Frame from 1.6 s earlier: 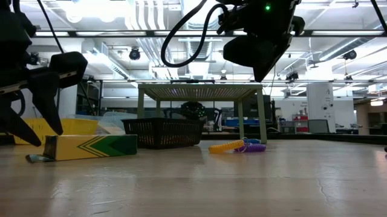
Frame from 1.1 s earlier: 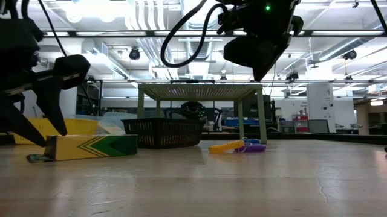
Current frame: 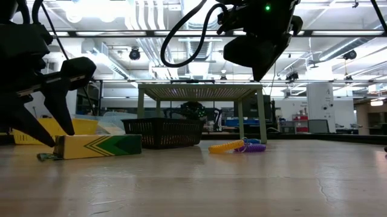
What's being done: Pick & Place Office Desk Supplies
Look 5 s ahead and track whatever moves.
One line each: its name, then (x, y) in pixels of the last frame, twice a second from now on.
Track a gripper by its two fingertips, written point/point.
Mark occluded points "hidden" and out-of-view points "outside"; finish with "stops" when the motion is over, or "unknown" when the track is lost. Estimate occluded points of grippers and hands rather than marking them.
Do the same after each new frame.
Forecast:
yellow and green box: (98, 146) (100, 145) (102, 144) (108, 140) (119, 120) (126, 89) (117, 71) (108, 53) (104, 72) (101, 99) (99, 115)
robot's left gripper: (71, 141)/(53, 151) (62, 146)/(62, 146) (68, 134)/(68, 134) (78, 134)/(78, 134) (93, 111)/(93, 111) (110, 52)/(110, 52) (110, 12)/(110, 12) (104, 32)/(104, 32) (109, 69)/(109, 69) (105, 93)/(105, 93) (101, 102)/(101, 102)

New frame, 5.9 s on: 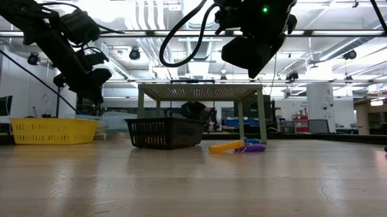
robot's left gripper: (99, 101)/(103, 101) (99, 101)/(103, 101) (99, 101)/(103, 102) (117, 90)/(119, 87) (134, 61)/(135, 57) (137, 28)/(136, 23) (152, 38)/(151, 36) (134, 21)/(133, 21) (109, 39)/(107, 40) (107, 25)/(106, 25) (105, 34)/(103, 34)
robot's right gripper: (252, 77)/(252, 77) (252, 77)/(252, 77) (252, 78)/(252, 78) (254, 77)/(254, 77) (256, 38)/(256, 38) (287, 4)/(287, 4) (301, 26)/(301, 26) (298, 16)/(299, 16) outside outside (274, 8)/(274, 8)

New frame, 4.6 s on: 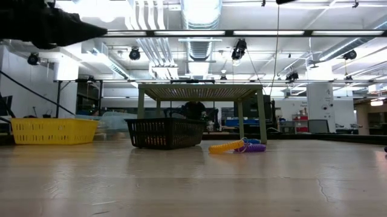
robot's left gripper: (107, 31)/(106, 31) (105, 37)/(103, 37) (102, 49)/(101, 48) (100, 40)/(98, 39) (92, 24)/(90, 21) (96, 20)/(94, 17) (94, 23)/(92, 21) (95, 28)/(92, 25) (95, 28)/(92, 26) (93, 45)/(91, 44) (93, 47)/(91, 46)
robot's right gripper: (277, 2)/(277, 2) (272, 7)/(273, 7) (271, 4)/(271, 4) (271, 4)/(271, 4) (271, 4)/(271, 4) (268, 8)/(268, 8) (268, 9)/(268, 9) (268, 9)/(268, 9) (268, 9)/(268, 9) (268, 8)/(268, 8) (270, 20)/(270, 20)

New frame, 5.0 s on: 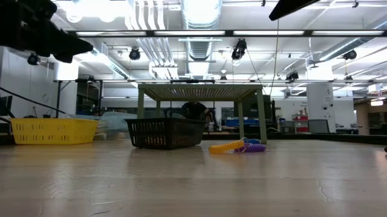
orange coil keychain: (227, 146) (227, 146) (227, 146) (227, 146) (227, 146) (227, 146) (227, 146) (227, 147) (227, 148) (226, 148) (209, 130)
robot's left gripper: (93, 47)/(91, 46) (91, 57)/(88, 56) (90, 62)/(87, 61) (88, 67)/(85, 66) (88, 70)/(85, 69) (87, 74)/(83, 74) (86, 75)/(83, 75) (86, 79)/(82, 79) (85, 82)/(82, 82) (84, 87)/(80, 87) (84, 87)/(80, 87)
robot's right gripper: (270, 20)/(270, 20) (272, 27)/(272, 27) (237, 22)/(237, 22) (243, 63)/(243, 63) (231, 96)/(231, 96) (222, 102)/(222, 102) (220, 124)/(217, 125) (215, 137)/(214, 133) (223, 161)/(222, 157) (222, 158)/(222, 157) (211, 146)/(211, 145)

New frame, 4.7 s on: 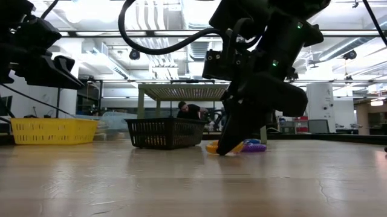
orange coil keychain: (225, 147) (198, 119) (139, 77) (106, 91) (86, 106) (83, 122) (69, 137) (59, 146) stops
robot's right gripper: (219, 155)/(218, 155) (189, 121)/(189, 121) (121, 58)/(121, 59) (84, 98)/(85, 98) (75, 108)/(76, 108) (72, 121)/(73, 122) (67, 119)/(75, 121) (63, 108)/(73, 110) (110, 45)/(116, 51) (191, 43)/(192, 48) (219, 47)/(218, 52)

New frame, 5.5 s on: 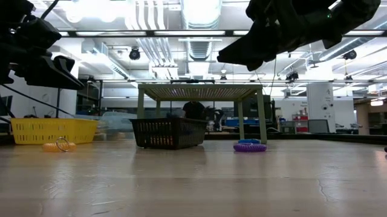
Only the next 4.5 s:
robot's left gripper: (83, 87)/(80, 88) (83, 87)/(80, 88) (85, 85)/(82, 85) (74, 19)/(70, 19) (103, 16)/(103, 16) (110, 62)/(111, 61) (82, 110)/(87, 107) (71, 138)/(91, 132) (65, 151)/(80, 148) (71, 150)/(74, 149)

